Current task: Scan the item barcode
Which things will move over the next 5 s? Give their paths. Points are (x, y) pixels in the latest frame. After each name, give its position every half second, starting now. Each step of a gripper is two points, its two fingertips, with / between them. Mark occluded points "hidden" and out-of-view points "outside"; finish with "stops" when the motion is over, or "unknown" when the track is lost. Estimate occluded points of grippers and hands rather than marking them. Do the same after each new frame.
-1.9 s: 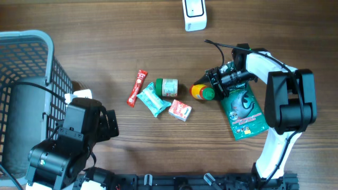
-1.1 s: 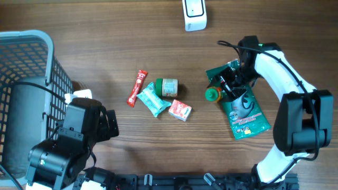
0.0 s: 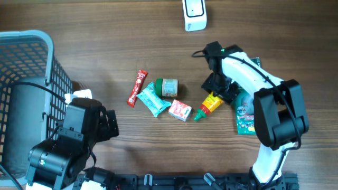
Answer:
yellow sauce bottle with green cap: (211, 104) (211, 104) (206, 101) (199, 93) (195, 82) (191, 76) (189, 72) (190, 70) (194, 65) (200, 37) (194, 15)
robot's right gripper: (211, 92)/(227, 102) (211, 88)/(224, 95) (195, 87)/(206, 92) (183, 72)/(184, 83) (182, 68)/(184, 85) (180, 64)/(183, 78) (177, 54)/(178, 67) (175, 52)/(177, 65) (196, 51)/(204, 61) (205, 14)/(211, 25) outside/(205, 10)

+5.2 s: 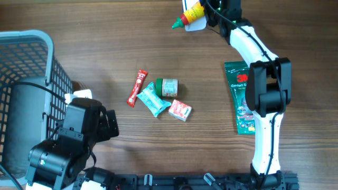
yellow sauce bottle with green cap: (192, 15) (209, 20) (323, 57) (336, 94) (337, 102) stops
green 3M gloves packet: (249, 97) (249, 97) (249, 97) (249, 97) (249, 97) (249, 97) (249, 97) (250, 96) (237, 95) (203, 95) (168, 94)
robot's right gripper: outside/(204, 8) (217, 2)/(222, 14) (337, 40)/outside outside outside (296, 38)/(321, 55) (228, 95)/(251, 95) (233, 100)/(249, 99) (233, 99)/(233, 99) (194, 91)/(194, 91) (173, 98)/(173, 98)

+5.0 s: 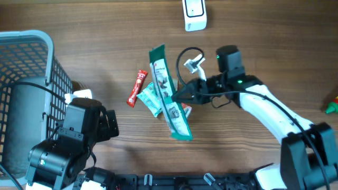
green 3M gloves packet: (168, 94) (174, 92) (179, 90) (172, 107) (173, 111) (169, 116) (167, 119) (167, 119) (164, 120) (159, 121) (153, 117)
robot's right gripper: (173, 98)/(173, 98) (178, 97)/(179, 97) (188, 92)/(189, 92) (183, 98)/(196, 97) (181, 102)/(189, 95) (172, 106)/(177, 98) (172, 101)/(178, 97) (185, 109)/(197, 108) (180, 130)/(192, 128) (174, 135)/(175, 135) (167, 130)/(168, 130)

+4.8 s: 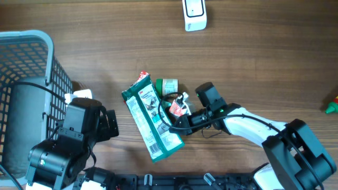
green 3M gloves packet: (153, 118) (154, 116) (157, 116) (159, 114) (162, 113) (164, 116) (166, 114) (167, 113) (166, 111) (166, 109) (168, 102)
robot's left gripper: (77, 122)/(110, 116) (77, 122)/(110, 116) (108, 92)/(132, 89) (137, 91)/(161, 85) (136, 92)/(159, 85) (143, 99)/(164, 93) (150, 98)/(156, 96) (153, 97)/(153, 97) (151, 95)/(151, 95) (149, 93)/(151, 92) (131, 93)/(157, 82)
robot's right gripper: (169, 131)/(170, 131) (167, 128)/(167, 128) (168, 129)/(168, 129) (172, 128)/(172, 128) (173, 123)/(174, 123) (169, 127)/(169, 127) (169, 124)/(169, 124) (161, 131)/(175, 111) (158, 125)/(171, 106) (164, 114)/(164, 114) (171, 98)/(171, 98)

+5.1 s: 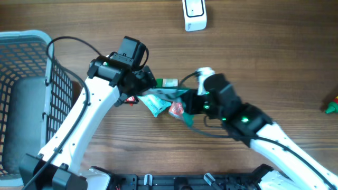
green 3M gloves packet: (169, 100) (204, 97) (191, 84) (195, 66) (198, 43) (199, 21) hidden hidden hidden hidden (322, 45)
robot's left gripper: (124, 96)/(149, 83) (98, 103)/(122, 83) (94, 114)/(116, 91) (94, 117)/(122, 101) (95, 119)/(125, 107) stops
robot's right gripper: (182, 95)/(182, 95) (203, 102)/(204, 102) (194, 99)/(194, 99) (200, 87)/(200, 86) (200, 65)/(201, 65) (202, 34)/(202, 34) (197, 2)/(198, 2) outside (190, 3)/(190, 2) outside (324, 46)/(334, 46)

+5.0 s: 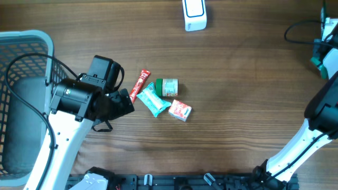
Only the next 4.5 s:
small jar with green lid: (167, 88) (167, 88) (167, 88) (167, 88) (176, 88) (185, 88) (194, 88) (201, 87) stops
robot's right gripper: (324, 46)/(334, 46) (306, 22)/(335, 28) (205, 45)/(226, 53) (155, 87)/(179, 88) (163, 92)/(185, 93) (194, 75)/(217, 79) (197, 66)/(221, 77) (200, 70)/(215, 91) (192, 77)/(207, 96) (191, 81)/(207, 93)

